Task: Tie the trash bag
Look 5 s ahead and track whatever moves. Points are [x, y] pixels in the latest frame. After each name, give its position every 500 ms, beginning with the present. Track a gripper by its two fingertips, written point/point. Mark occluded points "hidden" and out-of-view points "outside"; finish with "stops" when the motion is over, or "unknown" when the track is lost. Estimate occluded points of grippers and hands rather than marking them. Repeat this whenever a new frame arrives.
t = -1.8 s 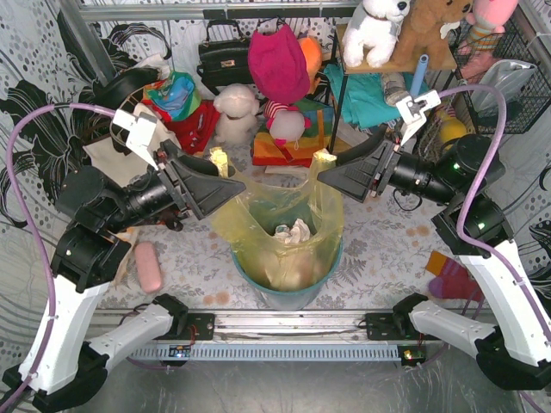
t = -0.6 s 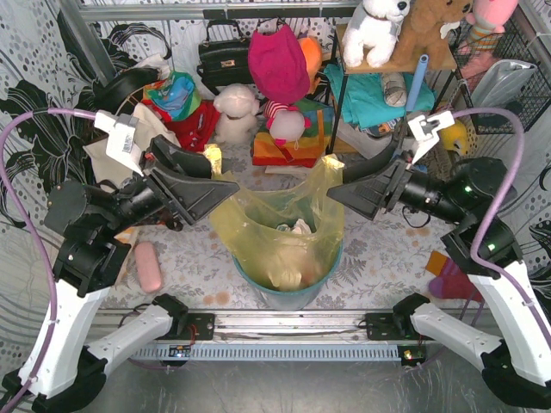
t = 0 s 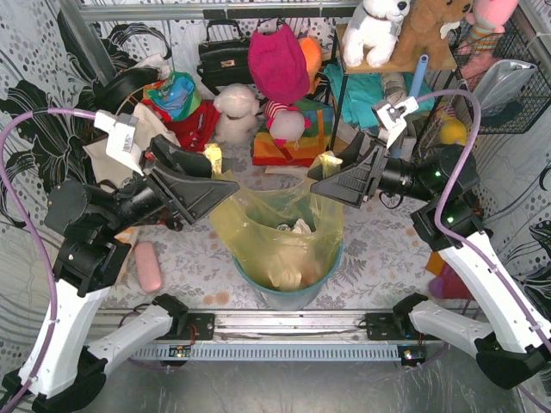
yellow trash bag: [281, 225] [283, 224] [285, 221] [291, 212] [294, 214] [297, 211] [299, 202] [300, 201] [302, 205] stops
teal trash bin: [287, 255] [290, 250] [294, 244] [300, 237] [300, 237] [305, 238] [309, 237] [306, 233] stops
robot's left gripper: [231, 161]/[237, 182] [225, 148]/[229, 174] [239, 155]/[242, 176] [238, 159]/[237, 187] [247, 166]/[247, 191] [242, 135]/[239, 163] [250, 146]/[252, 165] [252, 126]/[249, 147] [249, 134]/[246, 157] [238, 155]/[243, 174] [196, 165]/[207, 182]
robot's right gripper: [312, 185]/[309, 172] [333, 160]/[324, 136] [317, 161]/[316, 147] [330, 167]/[327, 150] [328, 180]/[327, 165] [331, 138]/[332, 125] [328, 152]/[334, 145] [336, 135]/[342, 126] [344, 150]/[355, 142] [372, 158]/[389, 158] [391, 194]/[410, 200]

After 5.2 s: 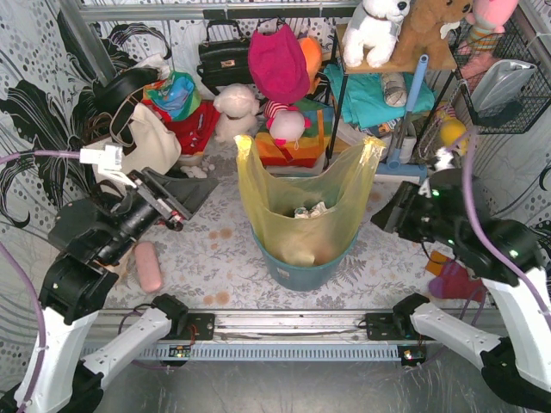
yellow trash bag: [304, 205] [304, 205] [304, 205] [304, 205] [299, 197] [285, 174] [286, 171] stops
teal trash bin: [304, 231] [304, 231] [304, 231] [304, 231] [300, 226] [289, 207] [288, 204] stops
robot's left gripper: [199, 179]/[216, 180] [200, 187]/[219, 183] [200, 188]/[220, 184] [199, 190]/[218, 186] [198, 192]/[218, 188] [193, 193]/[214, 189] [200, 179]/[216, 183] [240, 129]/[247, 143] [295, 120]/[303, 137] [300, 125]/[323, 143] [304, 118]/[329, 141]
robot's right gripper: [373, 218]/[385, 222] [358, 223]/[368, 227] [353, 221]/[359, 223] [350, 219]/[353, 220] [346, 213]/[348, 213] [334, 191]/[335, 191] [331, 170]/[345, 175] [361, 128]/[381, 131] [345, 118]/[369, 110] [331, 110]/[347, 101] [344, 110]/[346, 108]

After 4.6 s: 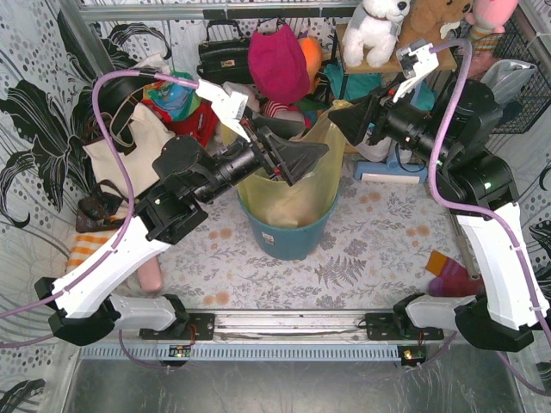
robot's left gripper: [301, 124]/[324, 143] [309, 117]/[334, 141] [312, 126]/[337, 150] [307, 124]/[333, 148] [322, 123]/[348, 148] [322, 122]/[348, 148] [320, 121]/[347, 146] [316, 106]/[345, 124] [320, 101]/[344, 115] [331, 105]/[338, 110] [337, 122]/[337, 122]
robot's right gripper: [332, 112]/[348, 103] [345, 108]/[345, 108] [343, 106]/[360, 101] [340, 110]/[341, 110] [344, 100]/[352, 98] [341, 102]/[350, 99] [340, 101]/[340, 101] [338, 102]/[338, 102] [338, 107]/[338, 107] [339, 108]/[339, 108] [338, 110]/[347, 106]

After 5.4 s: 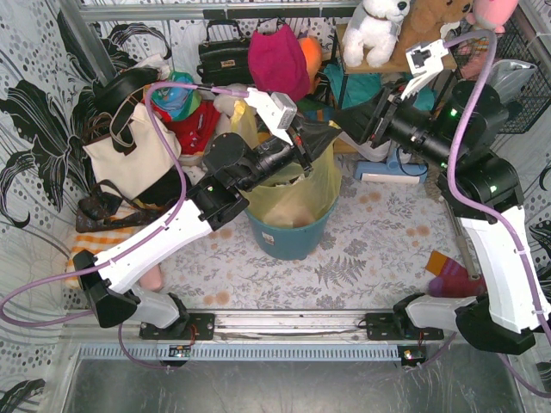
robot's left gripper: [338, 123]/[338, 123] [336, 122]/[336, 122] [332, 118]/[339, 124] [326, 107]/[343, 123] [331, 102]/[340, 111] [336, 105]/[342, 111] [338, 115]/[338, 115] [327, 146]/[327, 146] [318, 154]/[318, 154] stops
robot's right gripper: [335, 113]/[342, 111] [337, 118]/[337, 118] [342, 104]/[342, 104] [340, 102]/[340, 102] [339, 102]/[339, 102] [339, 102]/[339, 102] [336, 104]/[341, 103] [298, 106]/[313, 98] [243, 112]/[259, 95] [237, 115]/[244, 108] [244, 108]/[244, 108]

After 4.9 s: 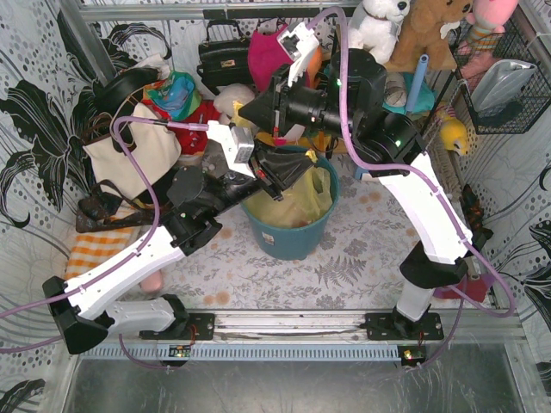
yellow trash bag: [282, 177] [284, 178] [284, 180] [281, 183] stops
robot's left gripper: [316, 153]/[316, 153] [309, 143]/[309, 143] [299, 138]/[299, 138] [281, 134]/[281, 134] [278, 131]/[278, 131] [274, 127]/[274, 127] [275, 128]/[275, 128] [277, 129]/[277, 129] [280, 131]/[280, 131] [284, 136]/[284, 136] [288, 139]/[288, 139]
robot's right gripper: [243, 109]/[243, 109] [262, 100]/[262, 100] [290, 115]/[290, 115] [297, 134]/[297, 134] [292, 154]/[292, 154] [285, 168]/[285, 168] [280, 183]/[280, 183] [271, 194]/[271, 194] [267, 194]/[267, 194] [274, 181]/[274, 181] [273, 169]/[273, 169]

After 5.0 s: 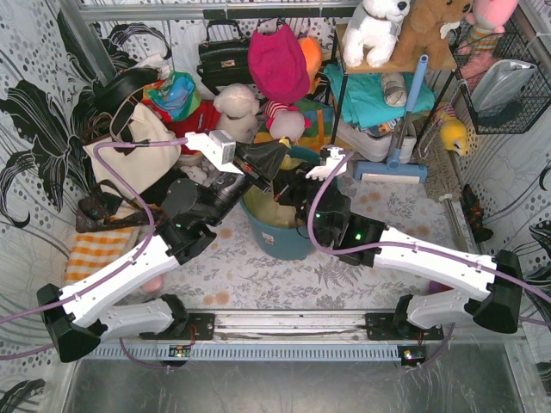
yellow trash bag: [281, 187] [281, 187] [281, 187] [281, 185] [281, 186] [281, 189] [281, 191] [279, 193] [277, 194] [275, 195] [272, 195]
robot's left gripper: [288, 139]/[288, 139] [289, 141]/[289, 141] [246, 127]/[272, 142] [219, 134]/[248, 136] [243, 145]/[262, 144] [261, 155]/[266, 155] [264, 165]/[264, 165] [264, 176]/[265, 176] [262, 188]/[262, 188] [262, 189]/[264, 189] [247, 174]/[255, 174]
robot's right gripper: [274, 169]/[274, 169] [275, 163]/[275, 163] [277, 164]/[277, 164] [280, 166]/[280, 166] [280, 166]/[280, 166] [279, 169]/[279, 169] [273, 172]/[273, 172] [267, 170]/[267, 170] [269, 166]/[269, 166] [257, 175]/[257, 175] [257, 175]/[257, 175]

